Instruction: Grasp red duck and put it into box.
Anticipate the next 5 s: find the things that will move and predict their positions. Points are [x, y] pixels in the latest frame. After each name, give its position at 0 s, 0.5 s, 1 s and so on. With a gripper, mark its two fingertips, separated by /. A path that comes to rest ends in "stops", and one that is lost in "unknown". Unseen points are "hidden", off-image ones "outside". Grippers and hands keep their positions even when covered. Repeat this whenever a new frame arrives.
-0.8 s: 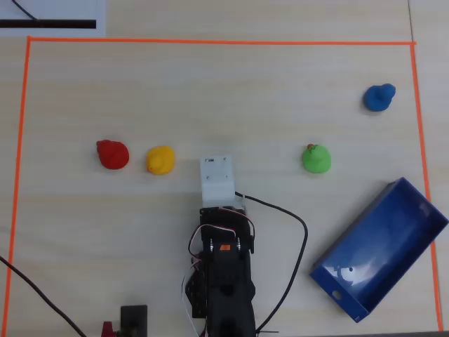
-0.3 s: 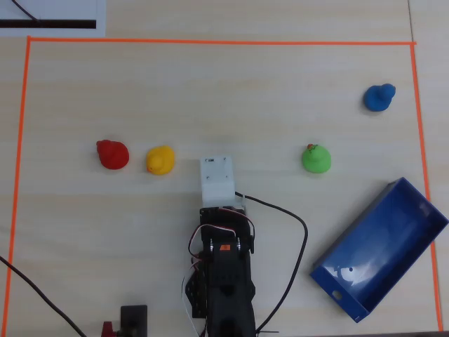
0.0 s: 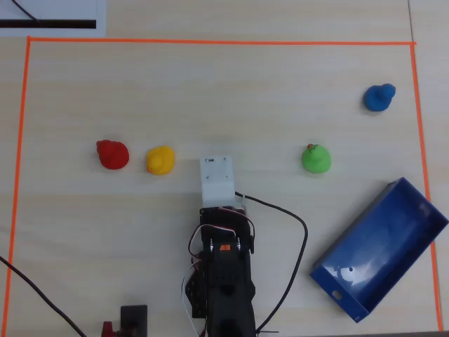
gripper: [221, 212]/[221, 212] [221, 212]/[221, 212] [221, 212]/[221, 212] [221, 212]/[221, 212] [221, 212]/[220, 212] [189, 186]/[179, 189] [129, 161]/[112, 172] [110, 155]/[94, 165] [121, 144]/[103, 154] [115, 140]/[97, 149] [115, 142]/[99, 151]

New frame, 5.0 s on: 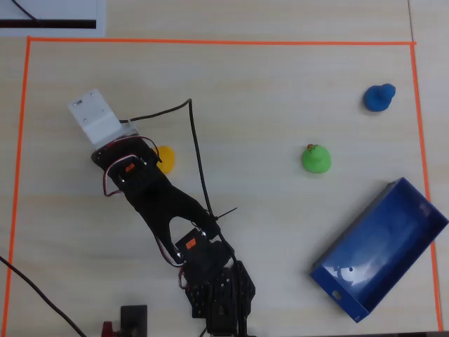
gripper: [115, 142]/[99, 151] [118, 143]/[113, 145] [160, 92]/[154, 93] [360, 103]/[355, 99] [425, 227]/[423, 222] [406, 240]/[404, 235] [417, 236]/[411, 223] [408, 183]/[408, 183] [243, 162]/[243, 162] [220, 207]/[220, 207] [220, 211]/[220, 211]

